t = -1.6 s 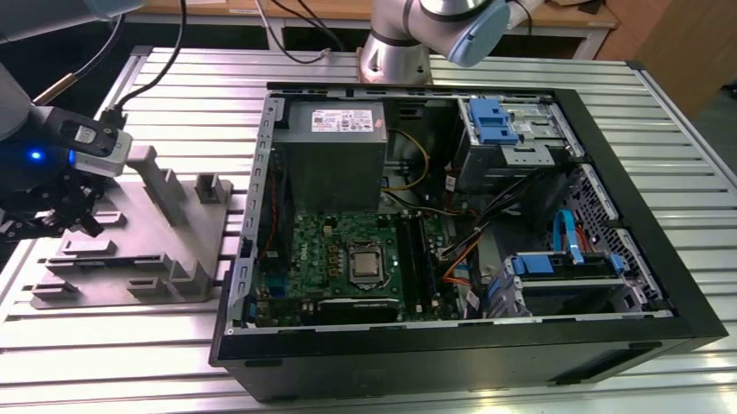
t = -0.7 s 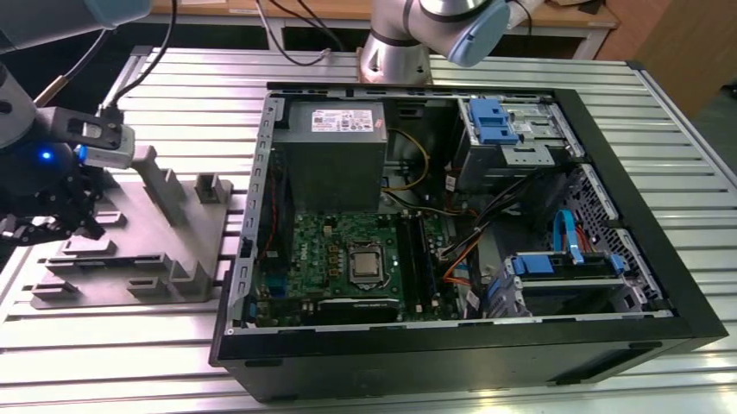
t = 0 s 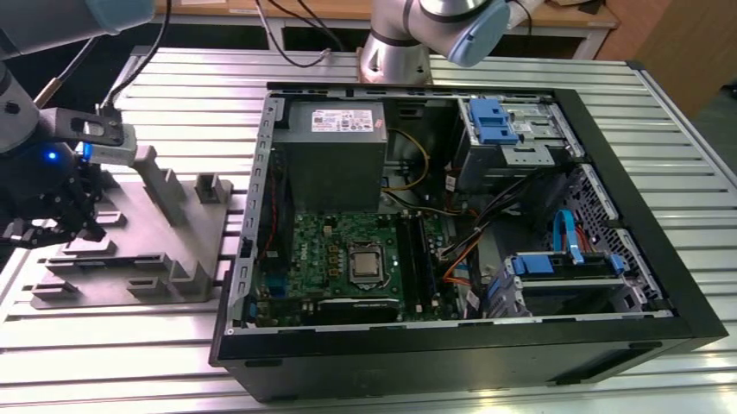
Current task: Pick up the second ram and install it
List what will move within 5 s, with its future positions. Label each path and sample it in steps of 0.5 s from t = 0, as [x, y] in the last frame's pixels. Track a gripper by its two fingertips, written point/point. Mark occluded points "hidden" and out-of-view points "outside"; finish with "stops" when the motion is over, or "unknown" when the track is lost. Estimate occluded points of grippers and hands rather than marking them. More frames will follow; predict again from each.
gripper: [110, 246]/[110, 246] [110, 248]/[110, 248] [110, 249]/[110, 249] [110, 250]/[110, 250] [110, 253]/[110, 253] [111, 256]/[111, 256] [110, 259]/[110, 260] [111, 261]/[111, 262] [111, 261]/[111, 262] [113, 256]/[109, 267] [114, 256]/[108, 270]

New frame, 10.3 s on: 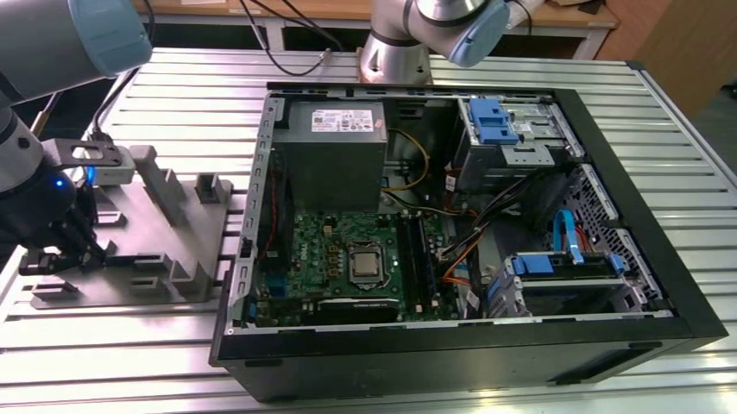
RAM stick: [105, 262] [104, 261] [104, 261] [104, 261] [104, 261] [104, 261] [100, 258] [94, 252] [89, 244] [78, 233] [68, 223]
gripper: [111, 267]/[111, 269] [111, 267]/[111, 269] [111, 267]/[111, 268] [111, 267]/[110, 268] [111, 267]/[110, 268] [111, 267]/[110, 268] [108, 264]/[107, 265] [101, 258]/[101, 259] [92, 250]/[92, 251] [83, 242]/[82, 243] [72, 232]/[71, 233]

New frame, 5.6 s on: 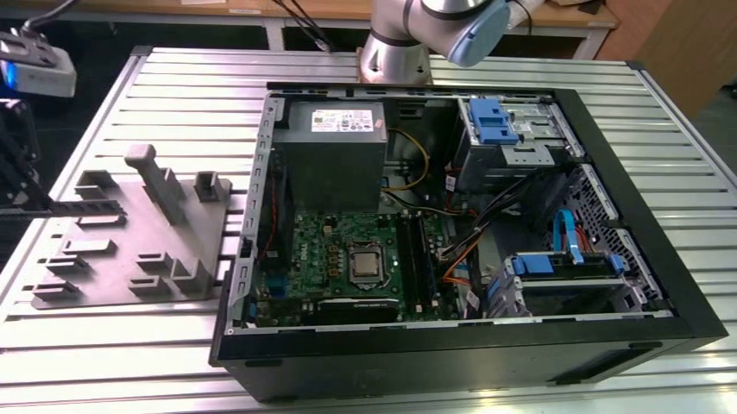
RAM stick: [55, 210] [44, 198] [30, 186] [15, 170] [7, 159] [2, 153] [2, 153] [6, 153] [22, 153] [41, 153] [63, 153]
gripper: [57, 218]/[56, 219] [43, 206]/[42, 208] [28, 193]/[27, 194] [12, 179]/[11, 180] outside outside outside [1, 163]/outside [17, 163]/[17, 164] [40, 163]/[39, 164] [65, 163]/[64, 164]

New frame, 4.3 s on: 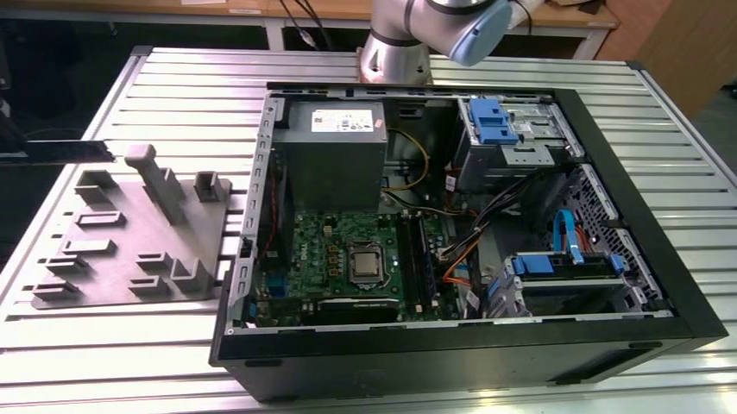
RAM stick: [32, 153] [54, 153] [77, 152] [99, 152] [121, 152] [144, 152] [168, 152] [189, 152] [203, 152] [219, 152] [230, 152]
gripper: [31, 163]/[30, 164] [55, 163]/[54, 164] [80, 163]/[79, 164] [102, 162]/[102, 163] [122, 162]/[122, 163] [141, 162]/[141, 163] [163, 162]/[162, 163] [184, 161]/[183, 163] [202, 161]/[202, 162] [218, 161]/[218, 162] [226, 161]/[226, 162]

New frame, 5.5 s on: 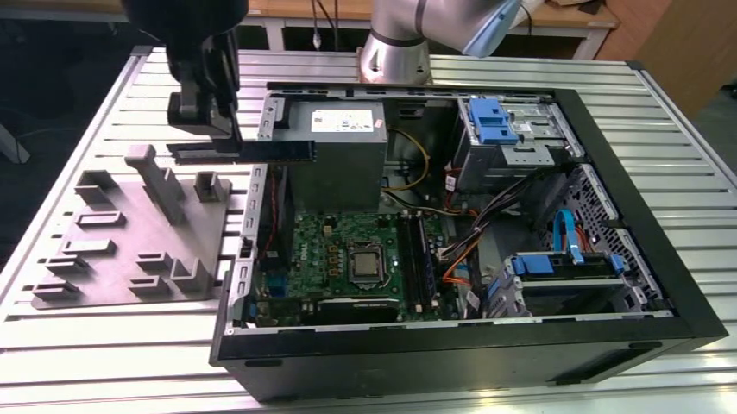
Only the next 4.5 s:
RAM stick: [242, 152] [255, 152] [269, 152] [283, 153] [296, 153] [310, 153] [325, 153] [336, 153] stops
gripper: [236, 161]/[235, 162] [247, 161]/[247, 162] [262, 161]/[262, 162] [277, 161]/[277, 162] [290, 161]/[290, 162] [303, 161]/[303, 163] [318, 162]/[318, 163] [330, 162]/[330, 163] stops

